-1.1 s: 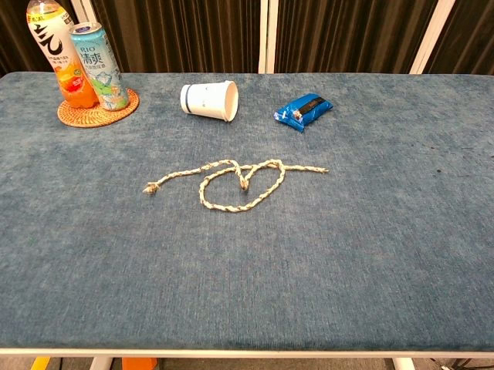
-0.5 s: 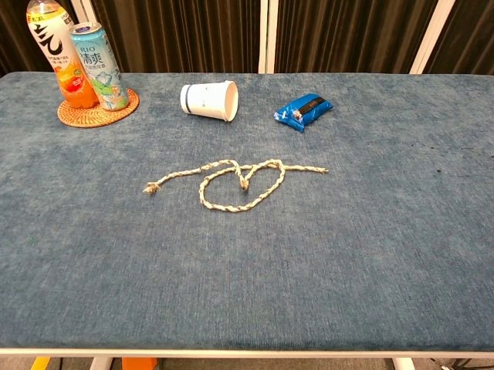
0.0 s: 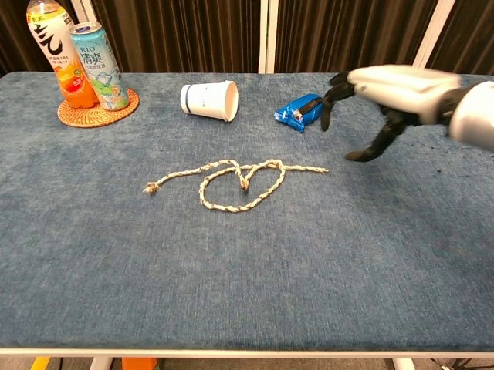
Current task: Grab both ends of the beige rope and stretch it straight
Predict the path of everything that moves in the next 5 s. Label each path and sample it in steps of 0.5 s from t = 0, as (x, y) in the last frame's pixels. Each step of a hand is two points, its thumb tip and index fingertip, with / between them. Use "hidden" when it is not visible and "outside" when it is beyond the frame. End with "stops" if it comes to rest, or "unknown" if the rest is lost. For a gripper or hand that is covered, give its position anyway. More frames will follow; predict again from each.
beige rope: (235, 179) (235, 179) (235, 179) (243, 177) (255, 173) (260, 172) (264, 172) (266, 172) (269, 171) (276, 165) (283, 163)
left robot hand: outside outside outside outside (0, 114)/(34, 84) (144, 153)/(159, 133) (171, 177)/(180, 164) (169, 183)/(175, 172) (166, 180)/(167, 175) (146, 170)/(145, 165) (88, 154)/(86, 149)
right robot hand: (346, 156)/(324, 130) (311, 176)/(299, 159) (305, 170)/(300, 163) (322, 160)/(318, 154) (347, 141)/(346, 135) (357, 140)/(355, 133) (364, 142)/(362, 135) (367, 142)/(365, 136) (373, 140)/(372, 134) (411, 129)/(409, 122) outside

